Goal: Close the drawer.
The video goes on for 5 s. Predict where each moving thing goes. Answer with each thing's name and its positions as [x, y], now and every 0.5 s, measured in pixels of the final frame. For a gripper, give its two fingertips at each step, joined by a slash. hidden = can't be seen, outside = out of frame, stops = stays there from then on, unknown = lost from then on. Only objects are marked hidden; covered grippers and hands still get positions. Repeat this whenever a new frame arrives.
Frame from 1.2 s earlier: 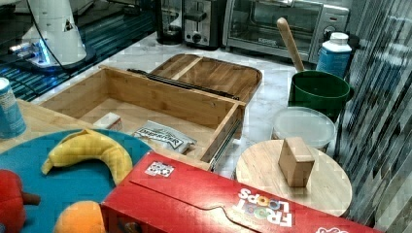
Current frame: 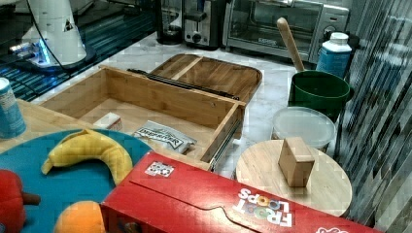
wooden drawer with black handle: [148, 118] [148, 118] [148, 118] [148, 118] [148, 118] [145, 122] [138, 128] [131, 134] [114, 150] [96, 166] [85, 176]
black robot gripper: outside outside outside outside [190, 79]/[193, 80] [184, 85]/[188, 86] [176, 93]/[180, 94] [171, 99]/[175, 100] [158, 113]/[162, 114] [143, 129]/[147, 130] [134, 138]/[138, 140]

